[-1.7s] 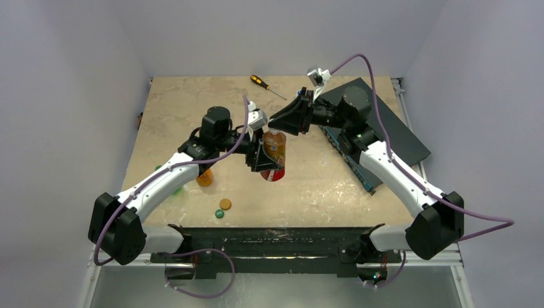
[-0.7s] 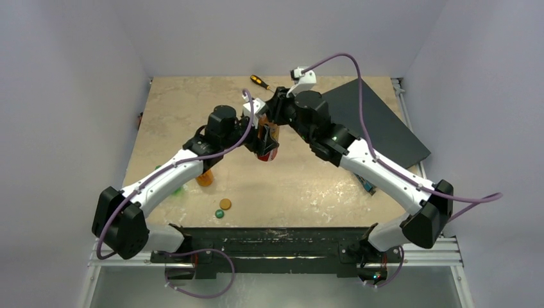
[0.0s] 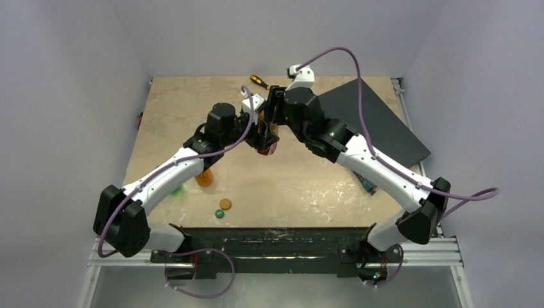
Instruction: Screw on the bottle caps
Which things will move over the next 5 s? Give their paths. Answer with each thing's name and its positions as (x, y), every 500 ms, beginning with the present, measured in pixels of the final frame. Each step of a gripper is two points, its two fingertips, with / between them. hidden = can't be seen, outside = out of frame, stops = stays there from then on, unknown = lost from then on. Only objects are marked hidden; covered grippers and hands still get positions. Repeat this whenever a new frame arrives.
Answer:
amber bottle with red label: (268, 133) (271, 134) (273, 136) (275, 143) (276, 146) (270, 150) (264, 154) (260, 168) (255, 168) stops
white bottle cap: hidden hidden (276, 109) (277, 114) (288, 113) (292, 153) (295, 194) hidden hidden (248, 166) (217, 273)
robot's left gripper: (267, 128)/(278, 138) (269, 129)/(280, 140) (275, 135)/(283, 147) (280, 143)/(284, 157) (283, 144)/(285, 158) (280, 143)/(284, 156) (263, 154)/(274, 163) (256, 167)/(269, 174) (250, 164)/(264, 170) stops
robot's right gripper: (263, 105)/(280, 104) (265, 122)/(287, 115) (289, 121)/(304, 107) (282, 115)/(285, 103) (276, 120)/(277, 108) (274, 111)/(282, 105) (291, 177)/(303, 176) (292, 197)/(306, 196) (289, 198)/(298, 196) (287, 189)/(288, 189) (286, 189)/(288, 190)

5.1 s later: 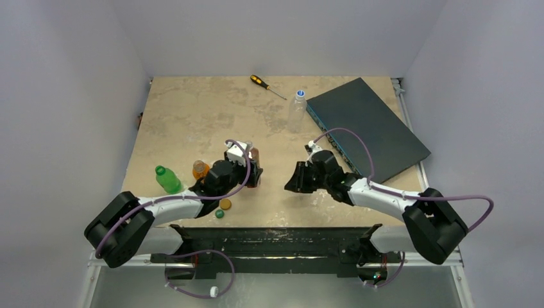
amber bottle with red label: (252, 166) (252, 166) (253, 166) (253, 167) (252, 166) (253, 167) (254, 169) (255, 172) (256, 177) stops
white bottle cap: (213, 291) (219, 284) (223, 279) hidden hidden hidden hidden (275, 190) (276, 176) (277, 167) (283, 152)
robot's left gripper: (247, 163)/(261, 169) (248, 164)/(262, 170) (248, 162)/(263, 168) (250, 161)/(264, 166) (248, 163)/(262, 169) (248, 164)/(262, 170) (248, 166)/(262, 172) (248, 166)/(266, 175) (247, 163)/(267, 174) (254, 156)/(273, 170) (267, 130)/(282, 155)
robot's right gripper: (285, 187)/(290, 187) (281, 189)/(289, 188) (260, 222)/(265, 217) (237, 273)/(240, 265) (221, 280)/(224, 273) (224, 274)/(224, 274) (246, 239)/(246, 239) (281, 175)/(281, 175) (280, 172)/(280, 172) (280, 167)/(280, 167) (283, 150)/(283, 150)

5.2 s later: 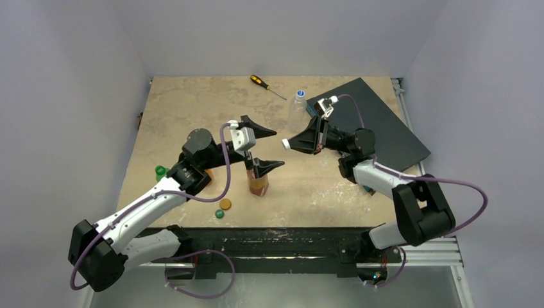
white bottle cap: (286, 144) (288, 141) (288, 139) (288, 139) (289, 140) (290, 140) hidden hidden hidden (315, 192) hidden
robot's left gripper: (276, 133)/(284, 161) (280, 129)/(287, 153) (286, 132)/(292, 151) (289, 133)/(293, 145) (291, 137)/(294, 146) (292, 137)/(296, 145) (298, 135)/(302, 142) (310, 182)/(316, 191) (303, 174)/(315, 189) (296, 142)/(312, 154) (288, 143)/(304, 154)
robot's right gripper: (285, 142)/(285, 143) (287, 141)/(286, 141) (287, 138)/(287, 139) (287, 139)/(286, 139) (288, 141)/(288, 141) (288, 139)/(288, 142) (316, 136)/(325, 142) (342, 140)/(357, 149) (338, 147)/(355, 155) (317, 185)/(329, 187) (309, 188)/(323, 189)

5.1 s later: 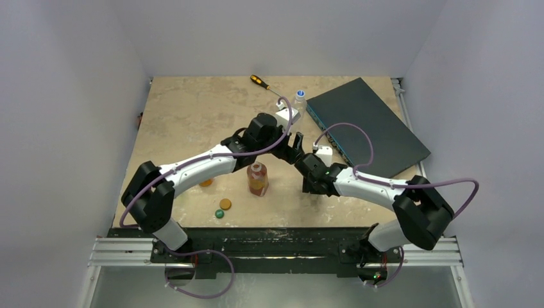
white bottle cap: hidden hidden (310, 185) (306, 171) (302, 157) (303, 151) (304, 151) (304, 151) (304, 151) (305, 146) (305, 138)
robot's left gripper: (288, 143)/(304, 154) (288, 146)/(304, 157) (287, 158)/(302, 166) (294, 152)/(307, 158) (298, 134)/(301, 153) (305, 141)/(308, 166) (303, 139)/(307, 159) (306, 144)/(309, 158) (307, 145)/(310, 159) (308, 148)/(310, 156) (306, 137)/(310, 142)
robot's right gripper: (309, 186)/(323, 187) (315, 182)/(322, 182) (316, 183)/(317, 183) (304, 160)/(305, 160) (300, 152)/(300, 152) (302, 150)/(302, 150) (303, 150)/(303, 150) (303, 150)/(303, 150) (303, 150)/(303, 150) (304, 151)/(303, 152) (324, 128)/(335, 140)

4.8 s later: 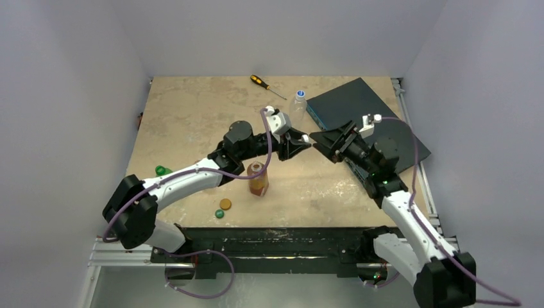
amber bottle with red label: (258, 180) (258, 180) (258, 180) (258, 180) (258, 180) (258, 180) (258, 180) (266, 164) (272, 151) (272, 145) (271, 143)
white bottle cap: (305, 138) hidden hidden (309, 176) (309, 176) (309, 176) hidden hidden (309, 176) stops
robot's left gripper: (308, 137)/(311, 144) (303, 171)/(307, 176) (300, 167)/(313, 182) (296, 134)/(316, 150) (226, 108)/(255, 114) (185, 129)/(217, 131) (182, 136)/(214, 138) (206, 143)/(233, 153) (241, 153)/(260, 172) (259, 145)/(276, 165) (263, 142)/(274, 156)
robot's right gripper: (311, 134)/(314, 143) (336, 138)/(354, 152) (339, 140)/(360, 152) (338, 136)/(360, 148) (282, 150)/(307, 148) (248, 162)/(267, 154) (245, 178)/(268, 165) (258, 176)/(269, 170) (272, 149)/(284, 146) (270, 151)/(282, 149) (267, 151)/(278, 150)

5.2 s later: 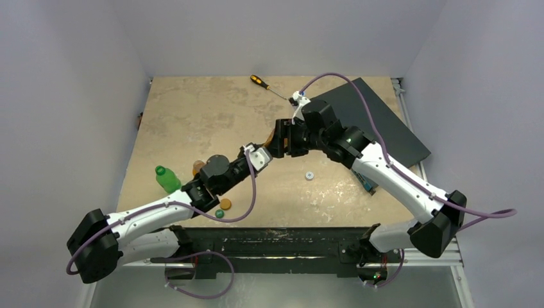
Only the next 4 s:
amber bottle with red label: (271, 143) (263, 140) (262, 148) (261, 151) (262, 155) (263, 159) (264, 162) stops
white bottle cap: (309, 176) (309, 176) hidden hidden hidden (292, 136) (289, 139) (285, 144) (281, 149)
robot's left gripper: (269, 146)/(273, 151) (256, 141)/(260, 146) (256, 148)/(260, 154) (255, 151)/(259, 157) (256, 154)/(259, 160) (258, 159)/(261, 166) (260, 163)/(262, 169) (261, 163)/(263, 170) (261, 167)/(263, 174)
robot's right gripper: (266, 151)/(282, 149) (293, 150)/(317, 149) (305, 181)/(322, 180) (305, 174)/(315, 174) (305, 171)/(311, 171) (297, 132)/(301, 132) (290, 137)/(292, 137) (286, 145)/(288, 144) (283, 149)/(285, 147)

